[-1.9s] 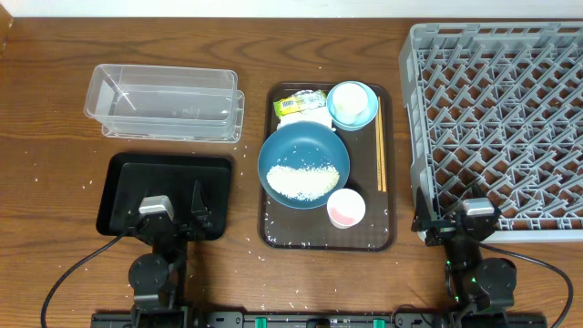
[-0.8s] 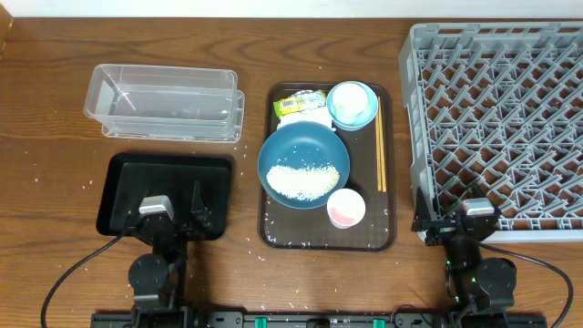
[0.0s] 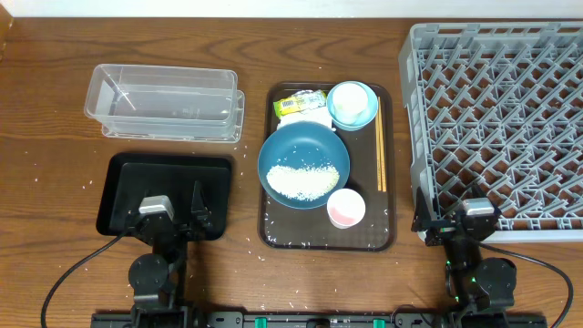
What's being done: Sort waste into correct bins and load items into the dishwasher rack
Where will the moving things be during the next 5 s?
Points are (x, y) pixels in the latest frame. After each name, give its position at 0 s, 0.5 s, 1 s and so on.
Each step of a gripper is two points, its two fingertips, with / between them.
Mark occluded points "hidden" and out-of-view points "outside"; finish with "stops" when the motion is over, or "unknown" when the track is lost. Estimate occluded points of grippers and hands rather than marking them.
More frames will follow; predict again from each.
robot's right gripper: (420, 188)/(470, 183) (420, 188)/(470, 183) (420, 188)/(470, 183) (409, 188)/(452, 175) (439, 173)/(480, 159) (369, 75)/(414, 54) (309, 54)/(355, 29) (300, 106)/(335, 86) (316, 98)/(341, 90) (321, 104)/(342, 98) (326, 109)/(340, 106)

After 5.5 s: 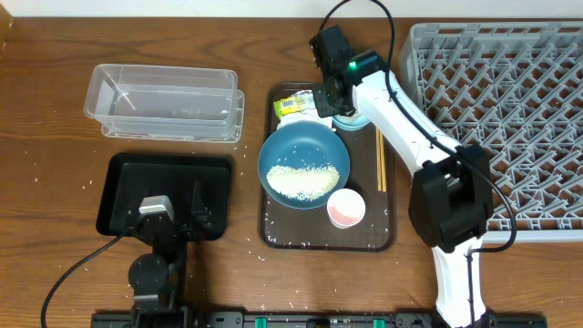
white cup: (350, 101) (425, 92) (512, 81) (556, 85) (558, 102) (559, 99) (559, 115) (558, 127) stops
robot's right gripper: (334, 103)/(334, 103) (398, 51)/(398, 51) (535, 51)/(535, 51) (574, 79)/(574, 79) (576, 97)/(576, 97) (574, 102)/(574, 102) (574, 118)/(573, 120) outside (566, 79)/(575, 89) (373, 117)/(397, 115) (316, 199)/(336, 190)

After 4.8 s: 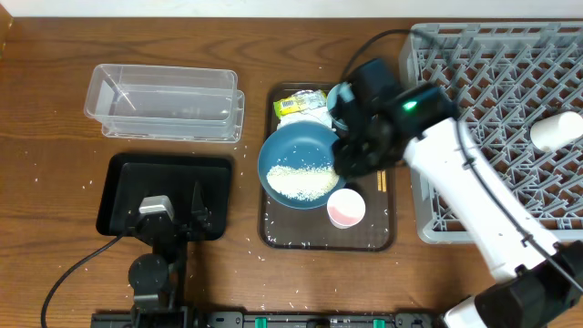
pink cup: (345, 208) (345, 208) (345, 208) hidden hidden (535, 21) (534, 40) (533, 60) (533, 82) (533, 91) (534, 89)
robot's right gripper: (332, 176)/(350, 169) (323, 214)/(340, 207) (329, 219)/(335, 217) (338, 178)/(338, 178) (489, 45)/(489, 45) (526, 17)/(526, 17) (522, 43)/(522, 43) (536, 61)/(536, 62) (580, 71)/(579, 78) outside (577, 122)/(577, 122)

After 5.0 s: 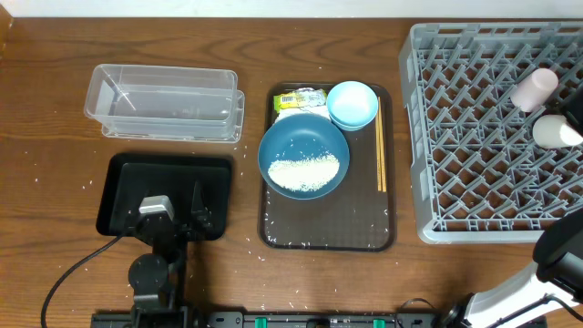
small light blue bowl: (352, 106) (352, 106) (352, 106) (352, 106) (352, 106) (352, 106) (352, 106) (352, 106) (352, 106) (352, 106) (366, 95)
robot's right gripper: (577, 122)/(577, 122) outside (562, 110)/(562, 110) (497, 58)/(517, 69) (360, 78)/(383, 74) (329, 86)/(361, 81) (311, 74)/(345, 71) (316, 91)/(336, 92) (321, 100)/(338, 102) (327, 102)/(336, 103) (331, 105)/(332, 105)

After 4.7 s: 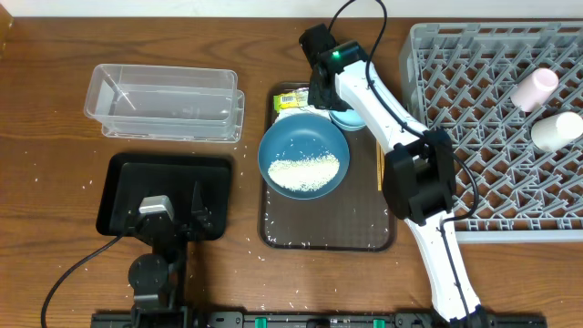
small light blue bowl: (352, 106) (376, 87) (407, 68) (522, 43) (575, 32) (580, 52) (579, 70) (580, 83) (580, 91) stops
robot's right gripper: (328, 104)/(336, 104) (334, 103)/(334, 103) (398, 41)/(398, 41) (519, 19)/(519, 19) outside outside outside outside outside outside outside

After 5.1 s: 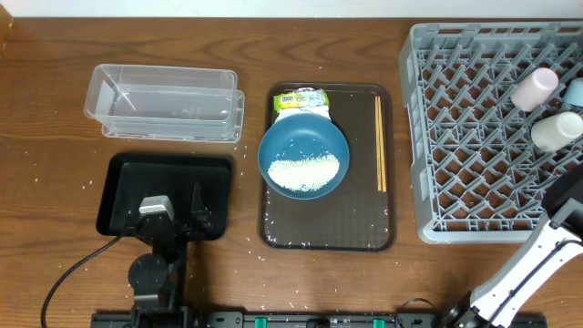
robot's right gripper: outside outside outside outside (508, 29)/(538, 60) (409, 59)/(454, 72) (362, 124)/(381, 124) (365, 140)/(376, 140) (368, 142)/(380, 142) (369, 147)/(379, 147) (371, 144)/(371, 144)

